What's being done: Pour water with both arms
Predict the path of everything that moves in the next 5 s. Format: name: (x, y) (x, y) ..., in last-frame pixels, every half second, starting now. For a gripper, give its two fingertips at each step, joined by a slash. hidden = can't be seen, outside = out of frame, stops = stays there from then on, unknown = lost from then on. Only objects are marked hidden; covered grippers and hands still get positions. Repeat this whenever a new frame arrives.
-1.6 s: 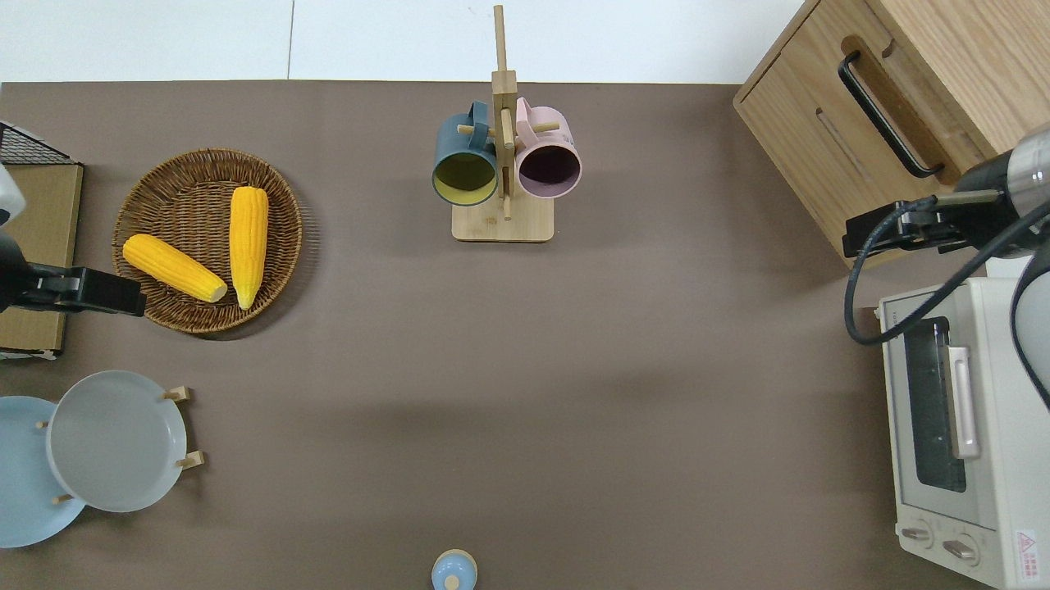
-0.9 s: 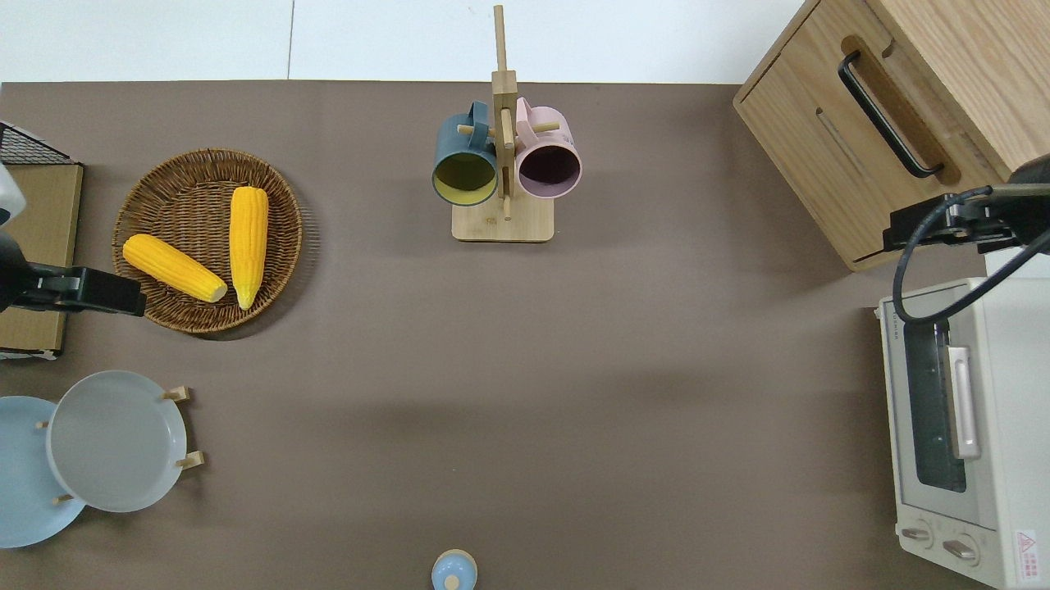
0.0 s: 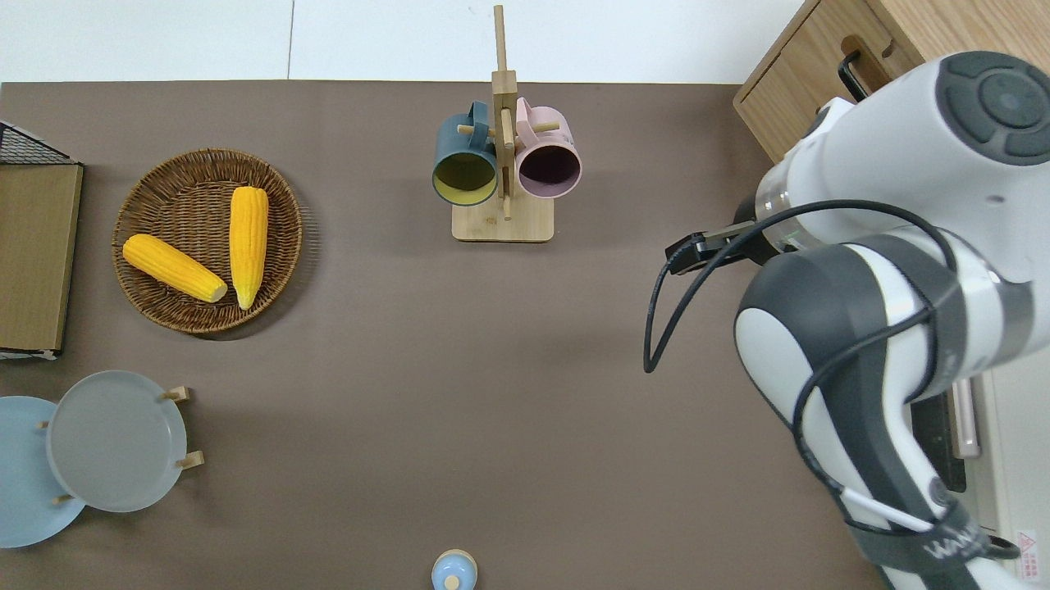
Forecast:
pink mug: (546, 154) (546, 154) (546, 154) (548, 147) (549, 143) (565, 137) (587, 128) (552, 205) (498, 311) (453, 357) (415, 362)
white and silver bottle: hidden hidden hidden hidden hidden hidden hidden hidden (13, 246) (37, 265) (75, 297)
right gripper: (758, 256)/(755, 226) (695, 228)/(690, 200) (632, 200)/(626, 174) (571, 167)/(582, 149) (559, 161)/(573, 147) (576, 157)/(589, 143) (598, 152)/(611, 138) (562, 221)/(576, 208) (505, 316)/(521, 305) (460, 360)/(478, 350) (423, 369)/(443, 359)

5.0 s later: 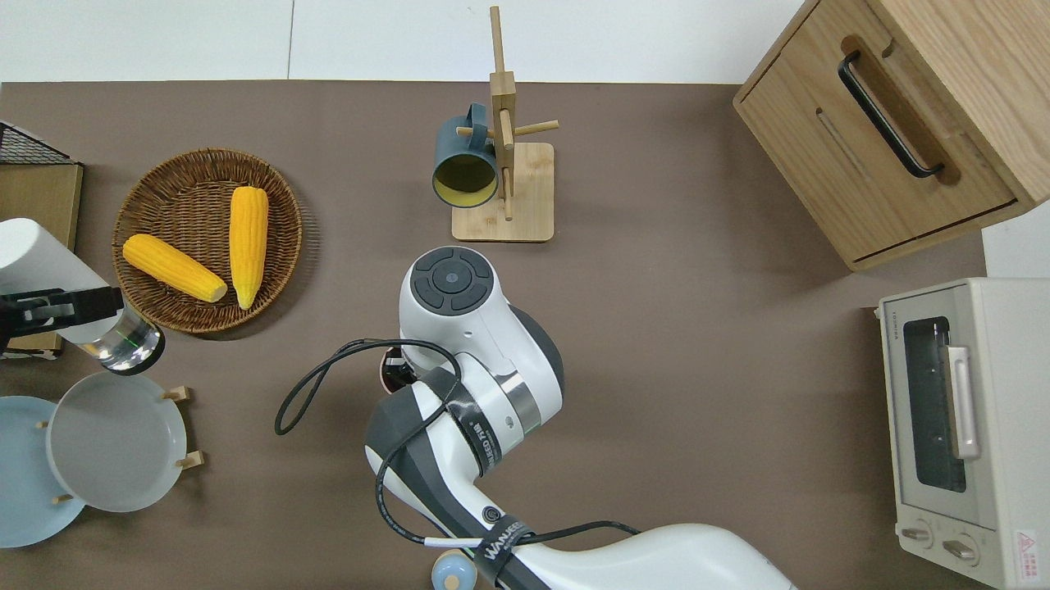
white and silver bottle: (75, 297) (158, 337) (240, 377) (313, 413) (354, 431) (388, 446) (394, 446) stops
left gripper: (121, 303)/(108, 287) (202, 351)/(188, 331) (282, 398)/(268, 375) (354, 440)/(340, 413) (392, 459)/(381, 427) (424, 473)/(414, 439) (429, 468)/(419, 438) (438, 455)/(428, 436) (439, 441)/(431, 433) stops
right gripper: (423, 369)/(443, 359) (598, 313)/(611, 297) (773, 258)/(778, 236) (914, 213)/(914, 187) (924, 212)/(924, 186) stops

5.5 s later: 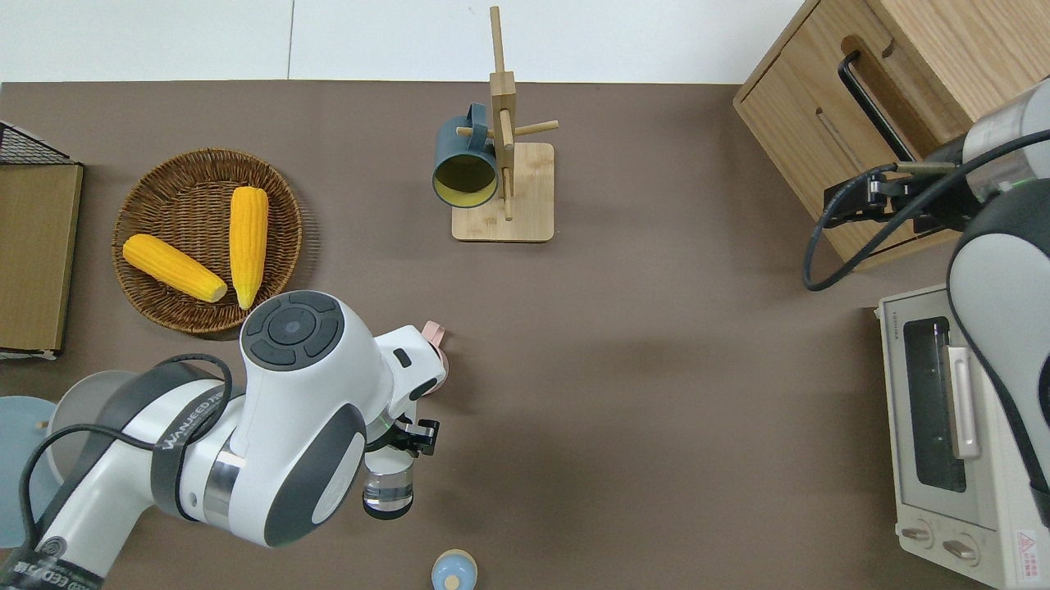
white and silver bottle: (395, 447) (395, 446) (393, 442) (389, 437) (386, 433) (359, 424) (256, 361) (36, 238) hidden hidden hidden
left gripper: (435, 439)/(427, 431) (435, 438)/(427, 430) (432, 442)/(423, 427) (427, 447)/(418, 424) (423, 452)/(413, 421) (396, 444)/(386, 413) (292, 375)/(277, 352) (56, 234)/(44, 220) outside outside outside

